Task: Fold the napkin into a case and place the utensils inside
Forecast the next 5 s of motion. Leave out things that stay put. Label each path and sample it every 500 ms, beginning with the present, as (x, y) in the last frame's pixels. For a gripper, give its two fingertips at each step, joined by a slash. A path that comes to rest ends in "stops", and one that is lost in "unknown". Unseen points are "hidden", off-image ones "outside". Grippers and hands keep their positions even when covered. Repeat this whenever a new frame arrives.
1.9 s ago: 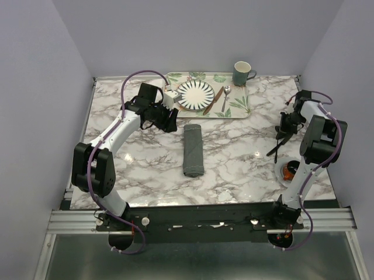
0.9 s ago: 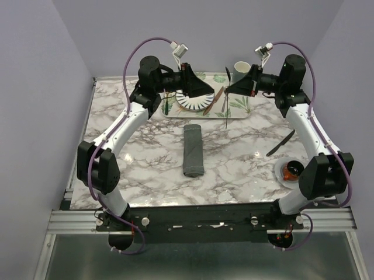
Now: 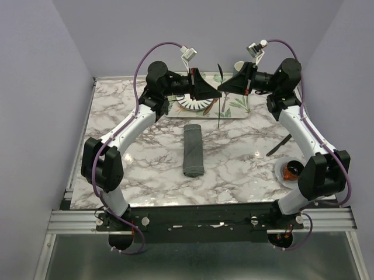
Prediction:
black spoon: (220, 94) (211, 90) (206, 92) (207, 93) (207, 94) (204, 99) (195, 118) (194, 121) (194, 124) (193, 129) (194, 131)
robot's left gripper: (222, 93)/(222, 93) (212, 89)/(212, 89) (207, 91)/(207, 91) (208, 93)/(208, 93) (206, 87)/(206, 87) (205, 88)/(205, 88) (195, 115)/(195, 115) (195, 110)/(195, 110) (194, 117)/(194, 117) (194, 124)/(194, 124) (195, 123)/(195, 123)
robot's right gripper: (217, 88)/(217, 88) (218, 88)/(221, 83) (210, 108)/(216, 101) (210, 110)/(210, 110) (209, 111)/(209, 111) (203, 117)/(213, 110) (227, 124)/(241, 120) (234, 125)/(249, 120) stops

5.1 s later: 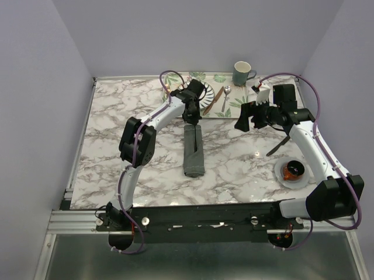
black spoon: (194, 131) (195, 134) (195, 138) (195, 142) (197, 144) (197, 145) (196, 147) (195, 148) (195, 151) stops
grey folded napkin: (194, 151) (195, 153) (195, 157) (196, 159) (198, 162) (198, 163) (198, 162) (198, 160) stops
robot's left gripper: (195, 124)/(195, 124) (196, 129)/(196, 129) (195, 132)/(195, 132) (195, 137)/(195, 137) (197, 140)/(197, 140) (197, 141)/(197, 141) (196, 143)/(196, 143) (196, 143)/(196, 143) (195, 149)/(195, 149) (193, 147)/(198, 146) (176, 110)/(188, 108)
robot's right gripper: (236, 126)/(251, 121) (236, 126)/(251, 121) (235, 127)/(249, 122) (235, 139)/(245, 134) (233, 144)/(240, 139) (212, 186)/(211, 179) (198, 192)/(197, 187) (196, 187)/(196, 184) (196, 185)/(195, 182) (196, 185)/(194, 178) (207, 161)/(210, 148)

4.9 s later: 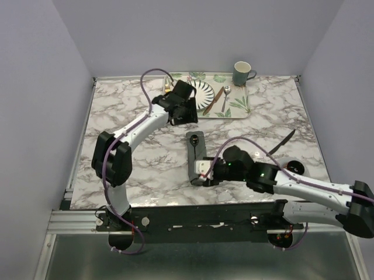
black knife: (282, 143) (282, 143) (282, 143) (281, 143) (279, 142) (276, 141) (224, 125) (204, 124) (198, 128) (198, 133) (198, 136)
robot's left gripper: (185, 123)/(196, 122) (161, 87)/(173, 85) (154, 91)/(166, 89) (152, 91)/(163, 89) (150, 93)/(162, 91) (149, 95)/(160, 93) (150, 107)/(161, 104) (148, 107)/(159, 104) (146, 109)/(157, 106) (144, 113)/(155, 110) (141, 116)/(152, 113)
robot's right gripper: (199, 176)/(200, 163) (256, 129)/(266, 129) (271, 147)/(280, 151) (276, 144)/(284, 148) (277, 144)/(280, 145) (275, 142)/(275, 142) (222, 125)/(222, 125) (202, 125)/(202, 125) (198, 130)/(199, 130) (199, 134)/(199, 134) (198, 136)/(198, 136)

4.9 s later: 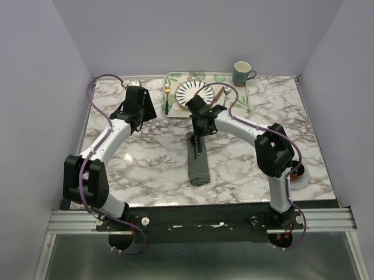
black knife: (198, 135) (199, 139) (199, 142) (199, 144) (199, 146) (199, 146) (199, 146) (199, 146) (199, 147) (200, 149) (201, 151)
robot's left gripper: (142, 116)/(153, 112) (140, 117)/(151, 114) (140, 119)/(151, 115) (155, 117)/(164, 116) (182, 115)/(185, 114) (188, 117)/(191, 115) (194, 122)/(196, 120) (197, 123)/(198, 122) (198, 123)/(198, 123) (198, 125)/(198, 125) (198, 129)/(198, 129)
robot's right gripper: (198, 136)/(198, 136) (200, 140)/(200, 140) (200, 144)/(200, 144) (200, 147)/(200, 147) (200, 148)/(200, 148) (200, 149)/(200, 148) (200, 149)/(200, 149) (200, 149)/(200, 149) (199, 149)/(201, 149) (194, 147)/(203, 146) (193, 142)/(204, 140)

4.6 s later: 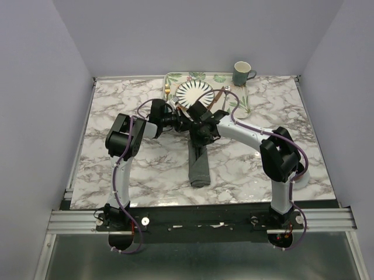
robot's left gripper: (198, 126)/(198, 126) (199, 129)/(199, 129) (201, 131)/(201, 131) (201, 133)/(201, 133) (201, 133)/(201, 133) (202, 133)/(202, 133) (203, 136)/(203, 136) (204, 139)/(204, 139) (204, 132)/(206, 130) (203, 138)/(204, 137) (201, 139)/(206, 140)
robot's right gripper: (193, 146)/(203, 144) (194, 141)/(205, 139) (198, 137)/(208, 136) (203, 134)/(208, 134) (205, 137)/(210, 138) (204, 142)/(207, 143) stops

